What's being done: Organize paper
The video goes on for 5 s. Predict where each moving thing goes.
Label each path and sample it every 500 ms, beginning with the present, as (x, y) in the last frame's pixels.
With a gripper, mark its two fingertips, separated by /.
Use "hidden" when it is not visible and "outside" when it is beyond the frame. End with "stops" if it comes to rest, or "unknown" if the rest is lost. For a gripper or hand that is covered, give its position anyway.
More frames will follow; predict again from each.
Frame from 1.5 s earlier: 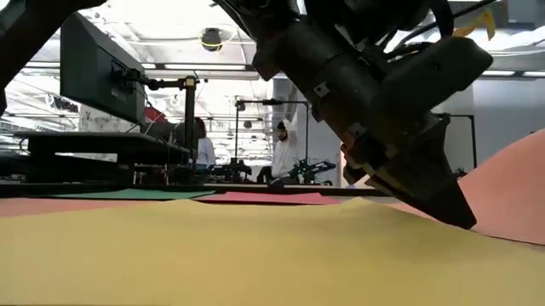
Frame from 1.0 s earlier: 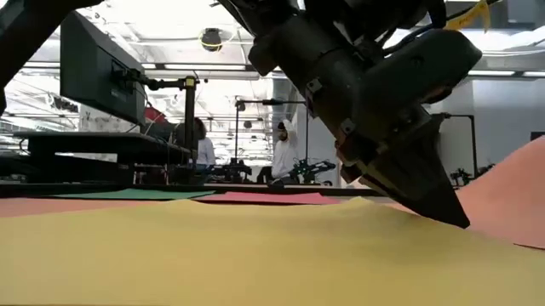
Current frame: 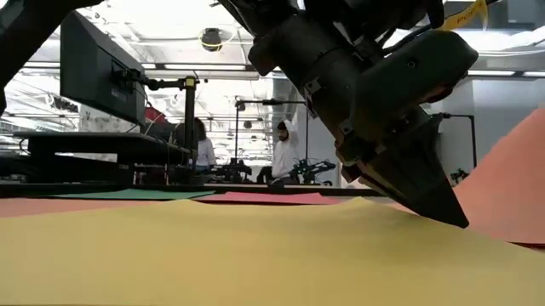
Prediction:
orange paper sheet: (511, 189) (513, 185) (514, 182) (511, 201) (507, 221) (507, 221) (507, 221) (508, 213) (509, 212) stops
red paper sheet: (519, 234) (519, 234) (519, 234) (519, 234) (519, 234) (519, 234) (519, 234) (513, 218) stops

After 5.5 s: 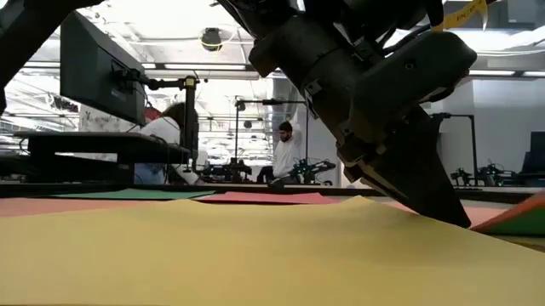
orange paper sheet: (511, 209) (511, 215) (511, 214) (505, 201) (493, 156) (481, 106) (451, 102) (417, 72) (385, 30) (376, 10) (395, 18)
red paper sheet: (513, 212) (513, 220) (513, 219) (507, 204) (495, 158) (483, 109) (453, 104) (419, 74) (388, 32) (378, 12) (398, 21)
green paper sheet: (526, 223) (528, 230) (528, 228) (518, 212) (500, 180) (484, 134) (455, 115) (419, 76) (382, 32) (372, 10) (392, 20)
yellow paper sheets: (264, 253) (264, 253) (264, 253) (264, 253) (265, 251) (264, 240) (234, 247) (232, 247) (232, 247) (252, 252) (257, 253)
left gripper: (466, 228)/(470, 224) (466, 228)/(470, 224) (466, 228)/(471, 224) (472, 198)/(478, 194) (457, 86)/(463, 82) outside (304, 31)/(308, 26) (255, 128)/(260, 123) (230, 193)/(236, 188) (251, 216)/(259, 212) (257, 218)/(265, 214)

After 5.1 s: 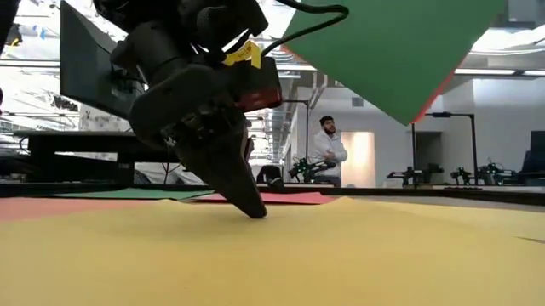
orange paper sheet: (400, 21) (420, 40) (451, 70) (469, 96) (479, 106) (486, 115) (479, 113) (473, 112) stops
red paper sheet: (403, 24) (422, 42) (453, 71) (470, 97) (480, 107) (487, 115) (481, 113) (474, 112) stops
green paper sheet: (398, 23) (418, 42) (451, 73) (468, 100) (477, 112) (483, 121) (479, 120) (475, 119) stops
yellow paper sheets: (257, 253) (251, 253) (251, 253) (251, 253) (251, 253) (251, 253) (249, 253) (247, 252) stops
left gripper: (257, 218)/(265, 214) (239, 184)/(256, 177) (237, 62)/(288, 45) (252, 13)/(294, 0) outside outside outside outside outside outside outside

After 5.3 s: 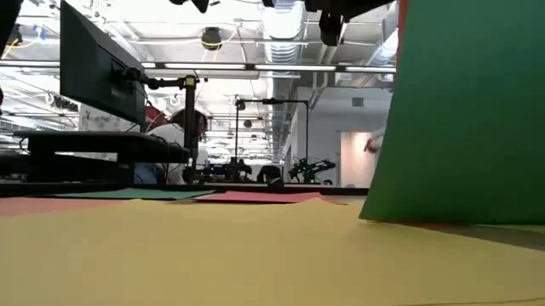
orange paper sheet: (473, 109) (475, 111) (476, 113) (476, 115) (471, 120) (465, 126) (456, 123) (453, 119) (454, 98) (438, 121) (414, 199)
red paper sheet: (474, 109) (476, 111) (477, 113) (477, 115) (475, 121) (472, 127) (462, 125) (457, 121) (455, 101) (436, 129) (404, 211)
green paper sheet: (473, 116) (474, 116) (475, 117) (475, 117) (484, 125) (496, 135) (501, 172) (515, 228) (514, 227) (513, 224) hidden
yellow paper sheets: (242, 252) (241, 251) (239, 250) (238, 250) (238, 250) (236, 250) (233, 249) stops
left gripper: (439, 0)/(417, 0) outside outside outside (479, 12)/(459, 15) (523, 27)/(506, 35) (535, 30)/(521, 31) (543, 28)/(540, 25) (543, 14)/(543, 12) outside outside

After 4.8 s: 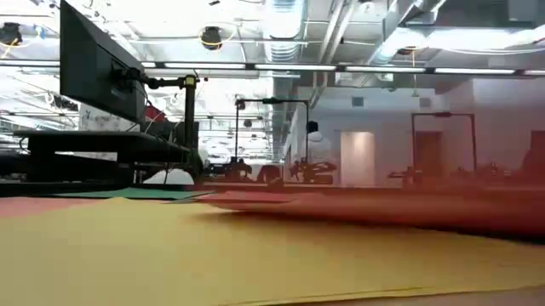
orange paper sheet: (417, 187) (409, 217) (409, 217) (409, 217) (409, 217) (406, 216) (399, 214) (392, 212) (383, 204) (383, 204) (377, 202)
red paper sheet: (413, 200) (392, 227) (392, 227) (392, 227) (392, 227) (390, 227) (384, 228) (379, 229) (370, 224) (373, 228) (374, 229)
left gripper: outside outside (272, 98)/(206, 92) (278, 134)/(232, 133) (284, 170)/(258, 175) (289, 192)/(275, 199) (295, 193)/(276, 197) (301, 194)/(277, 196) (319, 161)/(298, 163) (313, 160)/(295, 164) (313, 142)/(298, 152)
right gripper: outside outside (418, 93)/(413, 89) (412, 134)/(406, 130) (405, 174)/(399, 171) (399, 201)/(393, 198) (394, 208)/(387, 204) (388, 214)/(381, 211) stops

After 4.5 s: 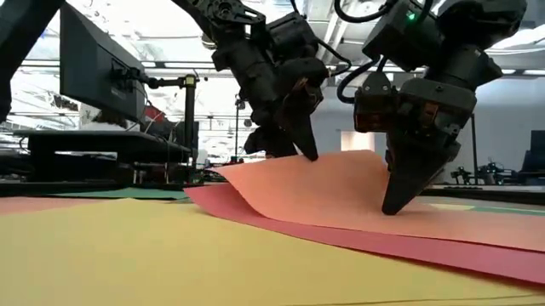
orange paper sheet: (383, 204) (377, 202) (370, 200) (370, 202) (370, 202) (373, 207) (375, 208) (376, 200) (378, 186) (379, 174) (379, 169)
left gripper: (313, 160)/(295, 164) (313, 142)/(298, 152) (313, 125)/(301, 139) (308, 149)/(295, 157) (312, 156)/(298, 161) (313, 176)/(299, 179) (313, 193)/(304, 192) (316, 182)/(310, 180) (322, 155)/(316, 152) (326, 133)/(321, 131) (325, 128)/(320, 125)
right gripper: (391, 214)/(384, 212) (391, 215)/(384, 212) (391, 215)/(384, 212) (391, 215)/(384, 212) (391, 215)/(384, 212) (391, 215)/(384, 212) (393, 215)/(386, 212) (393, 192)/(392, 191) (392, 156)/(399, 157) (391, 126)/(404, 129) (389, 119)/(397, 121)

